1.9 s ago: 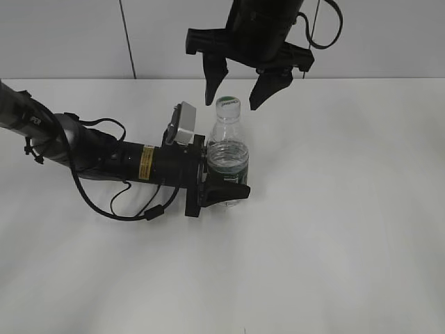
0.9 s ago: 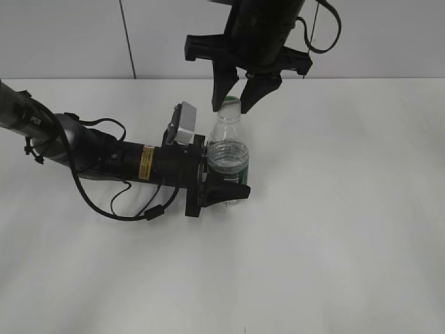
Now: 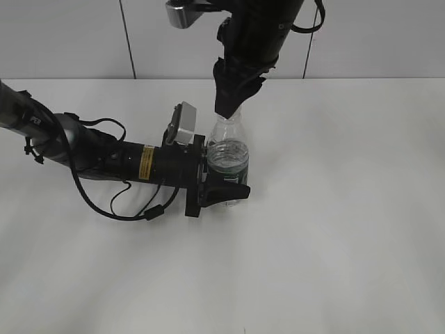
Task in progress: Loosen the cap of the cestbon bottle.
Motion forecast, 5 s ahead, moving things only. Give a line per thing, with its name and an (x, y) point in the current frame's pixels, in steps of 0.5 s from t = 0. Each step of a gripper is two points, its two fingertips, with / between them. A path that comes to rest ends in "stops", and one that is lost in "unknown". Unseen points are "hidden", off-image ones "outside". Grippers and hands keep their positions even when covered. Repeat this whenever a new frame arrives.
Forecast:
clear water bottle with green label: (227, 155) (227, 155) (227, 155) (227, 155) (227, 155) (227, 155) (227, 155) (227, 155) (227, 155) (227, 155) (225, 138)
white and green bottle cap: (229, 106) (228, 105) (228, 91) (236, 77) hidden (367, 161) (364, 164) (360, 168) (359, 175) (356, 177) (356, 177)
robot's left gripper: (249, 172)/(250, 190) (249, 172)/(250, 191) (249, 173)/(250, 192) (249, 174)/(250, 192) (249, 174)/(250, 192) (249, 174)/(250, 192) (249, 174)/(250, 192) (249, 174)/(250, 192) (249, 174)/(250, 192) (249, 174)/(250, 193) (245, 154)/(250, 169)
robot's right gripper: (226, 115)/(232, 101) (230, 116)/(228, 100) (230, 102)/(227, 86) (243, 84)/(246, 68) (291, 70)/(304, 63) (350, 146)/(366, 144) (351, 166)/(368, 166) (348, 168)/(365, 168) (346, 176)/(365, 177) (344, 167)/(372, 167) (350, 130)/(378, 129)

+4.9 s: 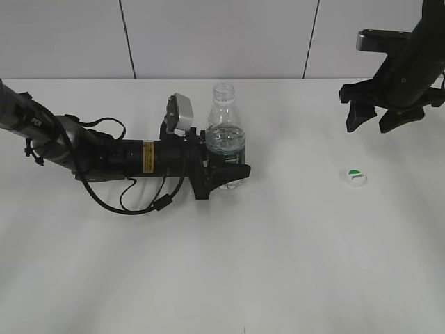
robot's left gripper: (245, 154)/(251, 169) (245, 153)/(251, 168) (243, 153)/(251, 169) (248, 133)/(255, 150) (249, 94)/(258, 109) (232, 61)/(248, 68) (148, 56)/(168, 52) (105, 62)/(116, 53) (95, 60)/(101, 46) (89, 40)/(94, 26) (81, 18)/(86, 2)
robot's right gripper: (349, 131)/(377, 130) (350, 129)/(378, 128) (350, 129)/(378, 128) (350, 129)/(378, 128) (351, 126)/(379, 125) (353, 118)/(381, 118) (354, 122)/(383, 122) (365, 120)/(396, 120) (389, 98)/(423, 97) outside outside

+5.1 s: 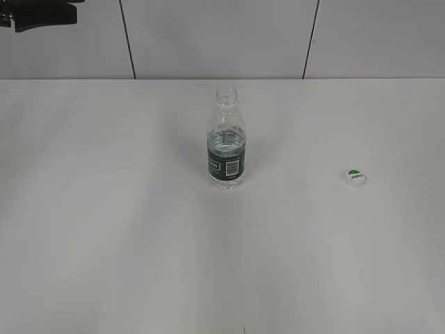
robot's left gripper: (78, 10)/outside outside outside outside outside outside outside outside outside (66, 11)/(103, 5) (72, 16)/(108, 13)

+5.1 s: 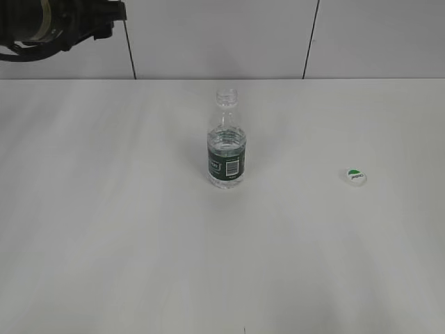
robot's left gripper: (74, 23)/(110, 19) (75, 64)/(110, 70) (14, 86)/(53, 92) (14, 97)/(50, 97) outside outside outside stops

